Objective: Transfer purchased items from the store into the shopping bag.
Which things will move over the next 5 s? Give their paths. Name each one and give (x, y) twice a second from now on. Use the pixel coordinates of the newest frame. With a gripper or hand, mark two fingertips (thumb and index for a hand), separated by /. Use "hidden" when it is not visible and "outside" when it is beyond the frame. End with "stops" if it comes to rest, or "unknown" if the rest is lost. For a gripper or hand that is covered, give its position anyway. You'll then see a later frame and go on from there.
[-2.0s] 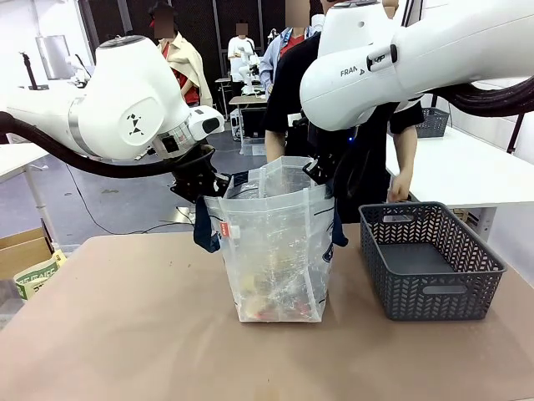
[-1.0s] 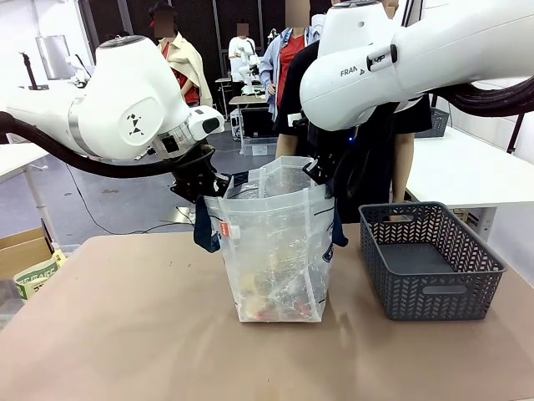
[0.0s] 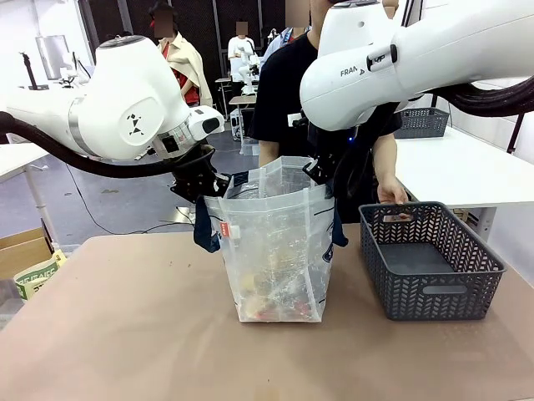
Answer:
dark gray plastic basket: (431, 261) (438, 206) (448, 185) (458, 163) (471, 153) (477, 155) (482, 157) stops
hand on the right: (401, 204)/(405, 217) (399, 165)/(405, 179) (408, 154)/(411, 171) (417, 144)/(417, 163) (431, 140)/(429, 160) (437, 140)/(433, 161) (442, 141)/(438, 162) outside outside outside outside
robot's left gripper: (217, 214)/(217, 214) (219, 214)/(218, 214) (221, 215)/(221, 215) (236, 212)/(236, 212) (254, 211)/(254, 211) (260, 211)/(259, 211) (267, 210)/(267, 210) (270, 209)/(270, 209) (271, 208)/(271, 208) (280, 202)/(270, 203) (289, 197)/(264, 200)
robot's right gripper: (327, 197)/(327, 197) (325, 198)/(325, 198) (323, 198)/(323, 198) (310, 201)/(310, 201) (298, 199)/(298, 199) (297, 199)/(297, 199) (292, 199)/(292, 199) (290, 198)/(290, 198) (289, 198)/(289, 198) stops

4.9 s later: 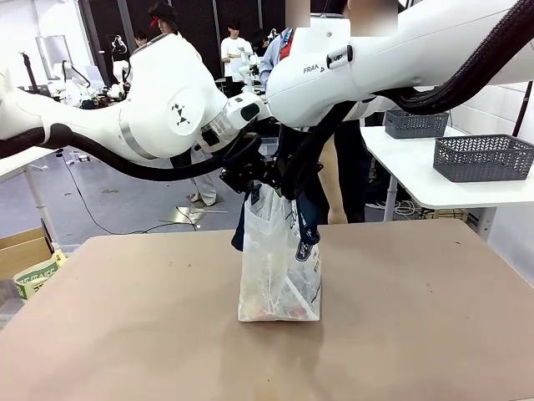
dark gray plastic basket: (416, 123) (416, 123) (416, 123) (414, 128) (417, 136) (433, 139) (451, 140) stops
hand on the right: outside outside (398, 112)/(392, 118) (400, 118)/(396, 125) (405, 127)/(403, 135) (420, 130)/(418, 138) (437, 132)/(435, 140) (436, 128)/(431, 135) outside outside outside
robot's left gripper: (287, 198)/(265, 201) (295, 189)/(264, 195) (297, 189)/(266, 195) (296, 196)/(266, 200) (290, 204)/(269, 205) (282, 205)/(277, 205) (276, 205)/(275, 205) stops
robot's right gripper: (286, 198)/(286, 198) (287, 198)/(287, 198) (286, 197)/(285, 197) (284, 198)/(284, 198) (284, 198)/(284, 198) (284, 198)/(284, 198) (282, 197)/(282, 197) (282, 197)/(281, 197) (289, 192)/(269, 191) (307, 167)/(271, 164) (346, 168)/(313, 168)

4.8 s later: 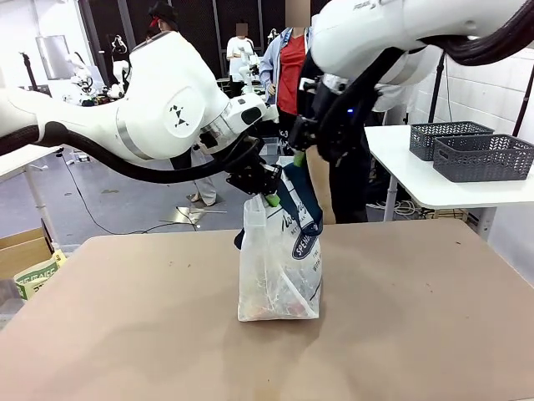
translucent shopping bag with navy handles: (280, 246) (280, 246) (280, 246) (280, 246) (280, 246) (255, 233) (218, 216) (150, 217) (94, 231) (74, 244) (73, 246)
robot's left gripper: (277, 205)/(276, 205) (277, 205)/(276, 205) (277, 205)/(276, 205) (277, 205)/(276, 205) (277, 204)/(276, 204) (255, 188)/(254, 188) (221, 160)/(220, 160) (137, 165)/(136, 165) (78, 180)/(77, 180) (63, 198)/(62, 197) (66, 207)/(65, 207)
robot's right gripper: (330, 166)/(294, 164) (366, 167)/(343, 175) (394, 168)/(379, 181) stops

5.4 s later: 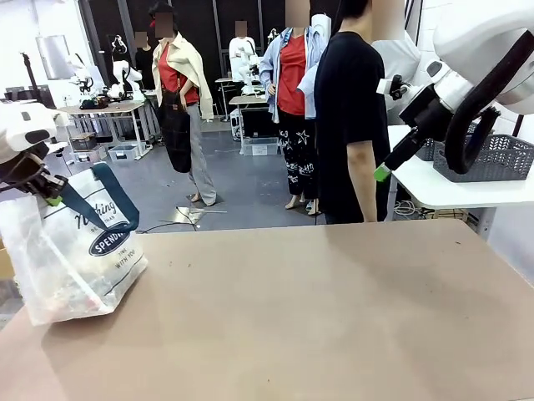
robot's left gripper: (55, 203)/(54, 203) (49, 210)/(48, 210) (49, 215)/(48, 215) (49, 215)/(48, 215) (54, 213)/(39, 209) (56, 206)/(23, 196) (59, 201)/(22, 191) (57, 201)/(20, 190) (58, 200)/(21, 189) (90, 170)/(66, 152) (133, 168)/(126, 148)

